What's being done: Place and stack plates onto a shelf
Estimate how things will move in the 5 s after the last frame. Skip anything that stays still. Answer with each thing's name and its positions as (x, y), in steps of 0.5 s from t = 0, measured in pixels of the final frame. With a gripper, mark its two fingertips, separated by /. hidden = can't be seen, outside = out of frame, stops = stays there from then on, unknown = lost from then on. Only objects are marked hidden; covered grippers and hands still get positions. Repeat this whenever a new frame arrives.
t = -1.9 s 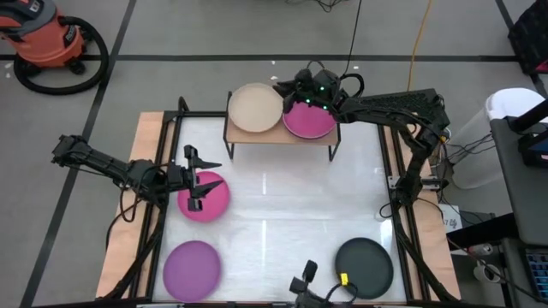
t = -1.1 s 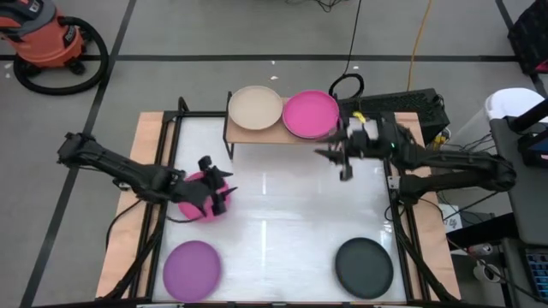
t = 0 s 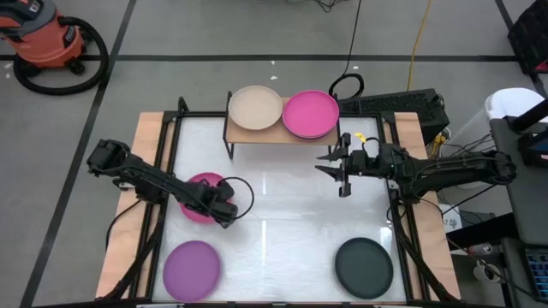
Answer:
pink plate: (205, 198) (208, 198) (209, 197) (220, 179) (239, 151) (249, 118) (257, 97) (256, 104) stops
robot's left gripper: (220, 198)/(227, 207) (224, 206)/(230, 216) (221, 205)/(227, 215) (226, 219)/(226, 220) (236, 178)/(236, 179) (247, 120)/(247, 121) (254, 119)/(254, 119) (251, 118)/(251, 126) (236, 125)/(237, 135) (206, 146)/(207, 154) (215, 155)/(215, 163)
robot's right gripper: (316, 165)/(316, 158) (315, 165)/(316, 158) (314, 166)/(315, 160) (314, 169)/(314, 162) (314, 170)/(314, 163) (314, 169)/(314, 163) (314, 170)/(314, 163) (314, 170)/(314, 163) (314, 173)/(314, 167) (319, 178)/(319, 171) (319, 183)/(319, 177)

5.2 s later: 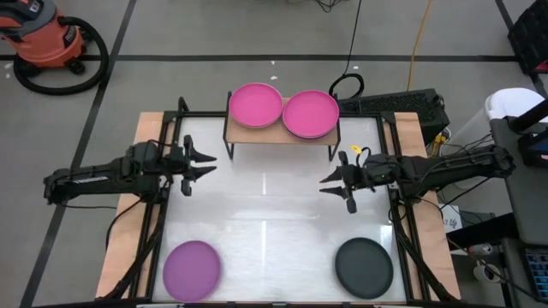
dark green plate: (364, 268) (364, 268) (364, 268) (364, 268) (364, 268) (364, 268) (364, 268) (355, 264) (352, 265) (312, 183) (280, 102)
robot's left gripper: (218, 160)/(218, 167) (219, 163)/(218, 171) (219, 163)/(219, 171) (220, 164)/(219, 172) (220, 168)/(220, 176) (221, 169)/(220, 177) (221, 172)/(220, 180) (221, 172)/(219, 180) (220, 171)/(219, 178) (220, 167)/(220, 174) (219, 161)/(218, 168)
robot's right gripper: (319, 189)/(319, 183) (322, 200)/(321, 193) (323, 200)/(322, 194) (327, 208)/(325, 202) (327, 218)/(325, 210) (331, 235)/(330, 226) (346, 246)/(343, 238) (350, 241)/(348, 233) (345, 234)/(345, 234) (314, 187)/(314, 187) (310, 82)/(310, 82)

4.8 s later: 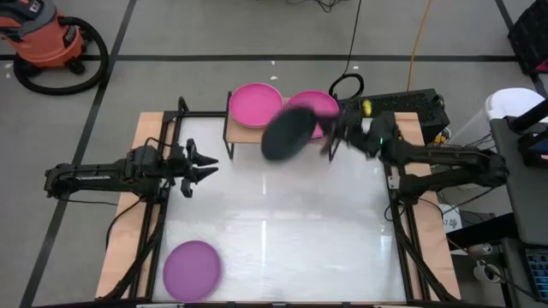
dark green plate: (288, 133) (267, 90) (255, 96) (257, 98) (256, 102) stops
purple plate: (192, 271) (192, 271) (192, 271) (192, 271) (192, 271) (192, 271) (192, 271) (198, 260) (215, 233) (232, 200) (246, 144)
robot's left gripper: (220, 162)/(219, 169) (219, 161)/(218, 168) (218, 160)/(218, 167) (217, 158)/(217, 166) (220, 160)/(220, 167) (217, 205)/(215, 212) (206, 234)/(204, 241) (206, 239)/(204, 246) (206, 241)/(206, 241) (220, 168)/(220, 168) (229, 93)/(230, 94)
robot's right gripper: (310, 116)/(310, 116) (280, 76)/(280, 76) (276, 85)/(276, 85) (276, 88)/(278, 86) (277, 99)/(279, 91) (307, 149)/(307, 138) (322, 169)/(322, 158) (324, 170)/(324, 160) (324, 173)/(323, 163) (324, 173)/(324, 163) (323, 169)/(324, 159)

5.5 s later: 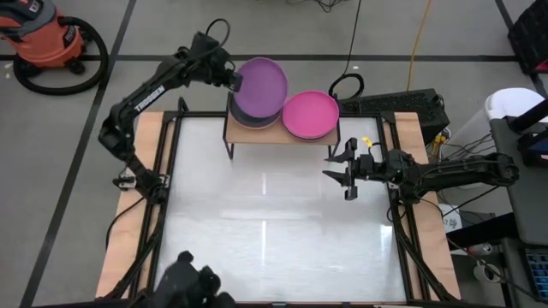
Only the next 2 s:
purple plate: (260, 87) (257, 100) stops
robot's left gripper: (238, 79)/(238, 79) (235, 85)/(238, 87) (226, 79)/(229, 85) (200, 132)/(201, 137) (207, 152)/(207, 157)
robot's right gripper: (323, 170)/(323, 160) (326, 166)/(327, 156) (326, 168)/(327, 157) (336, 163)/(338, 154) (336, 171)/(338, 162)

